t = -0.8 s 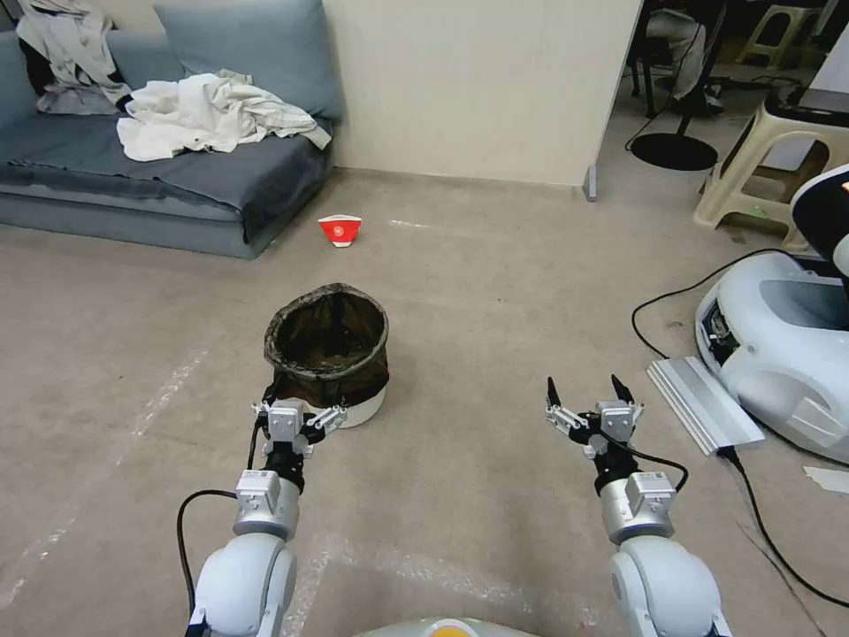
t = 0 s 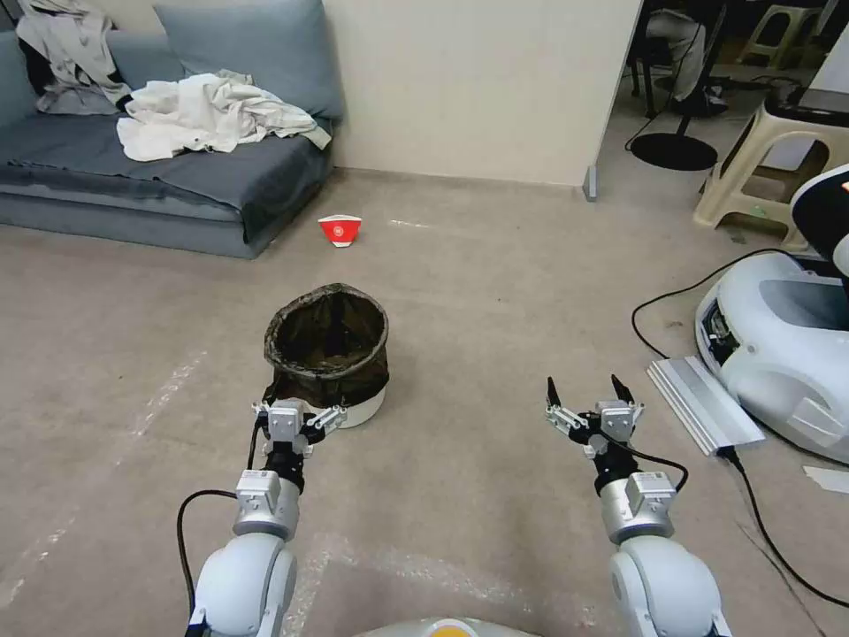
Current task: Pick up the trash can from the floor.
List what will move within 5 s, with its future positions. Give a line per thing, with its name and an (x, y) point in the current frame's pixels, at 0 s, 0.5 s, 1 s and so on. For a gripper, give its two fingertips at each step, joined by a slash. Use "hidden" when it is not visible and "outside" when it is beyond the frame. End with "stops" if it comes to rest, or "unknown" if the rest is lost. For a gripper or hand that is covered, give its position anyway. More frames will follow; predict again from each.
white trash can with black liner: (330, 357) (330, 357) (332, 357) (340, 356) (379, 349) (397, 354) (403, 367) (401, 395) (399, 418) stops
robot's left gripper: (282, 376)/(343, 379) (245, 342)/(320, 343) (217, 343)/(298, 342) (218, 342)/(299, 341) (219, 342)/(300, 341) (219, 338)/(301, 338) (218, 338)/(299, 337) (218, 338)/(298, 336) (225, 342)/(301, 340) (286, 360)/(346, 358) (314, 372)/(367, 369)
robot's right gripper: (612, 372)/(550, 374) (635, 364)/(561, 360) (645, 368)/(570, 364) (647, 366)/(572, 362) (649, 369)/(574, 364) (647, 369)/(572, 364) (645, 369)/(570, 364) stops

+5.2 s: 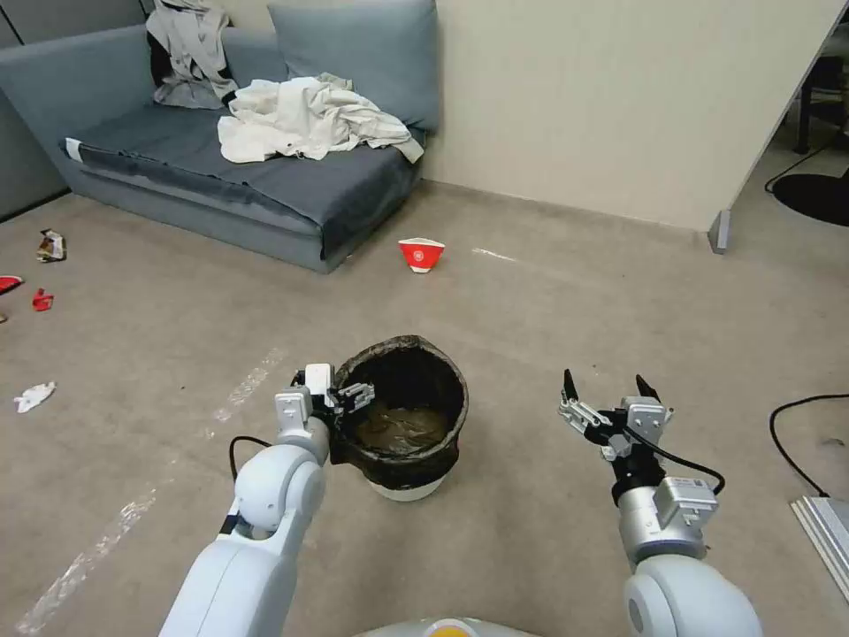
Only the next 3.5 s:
white trash can with black liner: (399, 418) (399, 418) (398, 418) (404, 417) (404, 408) (399, 393) stops
robot's left gripper: (319, 375)/(371, 373) (326, 389)/(375, 386) (330, 392)/(372, 389) (344, 389)/(360, 387) (354, 386)/(357, 385) (347, 363)/(351, 363) (335, 366)/(339, 365) (333, 365)/(337, 365)

